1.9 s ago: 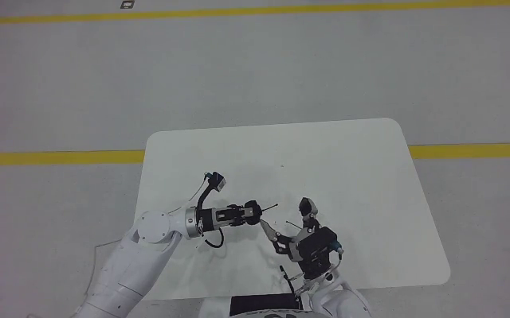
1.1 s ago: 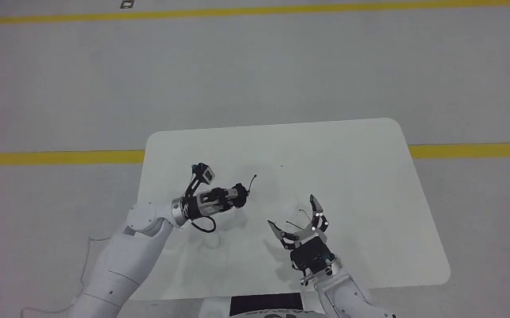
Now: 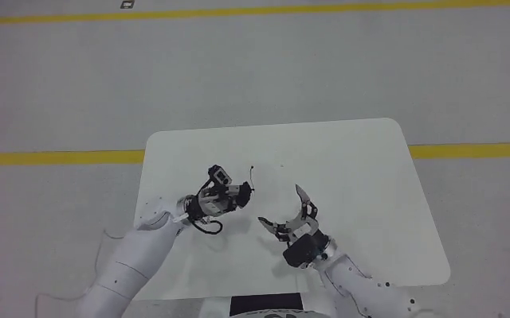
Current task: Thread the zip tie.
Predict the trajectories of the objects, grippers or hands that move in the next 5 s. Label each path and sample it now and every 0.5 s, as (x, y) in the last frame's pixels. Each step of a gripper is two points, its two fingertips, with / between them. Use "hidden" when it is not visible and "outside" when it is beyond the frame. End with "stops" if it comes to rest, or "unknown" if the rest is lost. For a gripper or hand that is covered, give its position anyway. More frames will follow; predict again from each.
robot's right gripper: (257, 222)/(299, 184) (256, 220)/(297, 181) (255, 214)/(297, 176) (255, 212)/(296, 175) (253, 204)/(268, 187) (251, 199)/(264, 185) (253, 195)/(266, 182) (255, 190)/(262, 184) (260, 187)/(261, 187) (265, 187)/(266, 186) (268, 187)/(269, 186)

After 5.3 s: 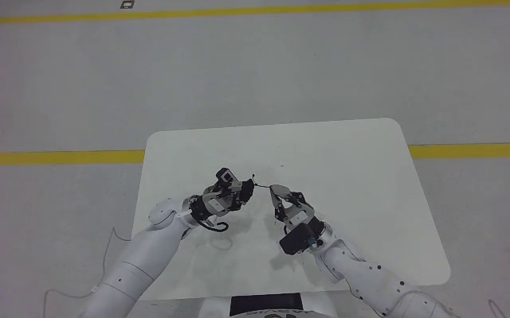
black zip tie: (261, 185) (263, 185) (265, 185) (268, 185) (269, 185) (270, 185) (271, 185) (271, 185) (271, 189) (269, 191) (261, 191)
robot's right gripper: (269, 187)/(269, 187) (271, 187)/(271, 186) (274, 186)/(274, 186) (276, 186)/(276, 185) (278, 185)/(278, 184) (279, 185)/(279, 185) (280, 185)/(280, 184) (282, 184)/(282, 184) (287, 183)/(288, 182) (297, 182)/(304, 177) (292, 196)/(335, 165)

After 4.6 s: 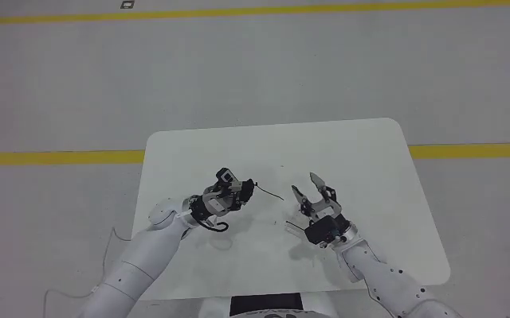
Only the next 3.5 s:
black zip tie: (269, 192) (259, 191) (252, 188) (247, 185) (241, 182) (236, 178) (228, 173) (222, 169)
robot's left gripper: (254, 187)/(253, 187) (253, 189)/(253, 189) (246, 190)/(246, 190) (239, 186)/(239, 185) (237, 186)/(237, 186) (227, 179)/(227, 179) (218, 173)/(218, 173) (218, 173)/(218, 173)
robot's right gripper: (292, 186)/(310, 174) (297, 195)/(338, 164) (302, 197)/(333, 166) (303, 189)/(327, 165) (301, 190)/(320, 166) stops

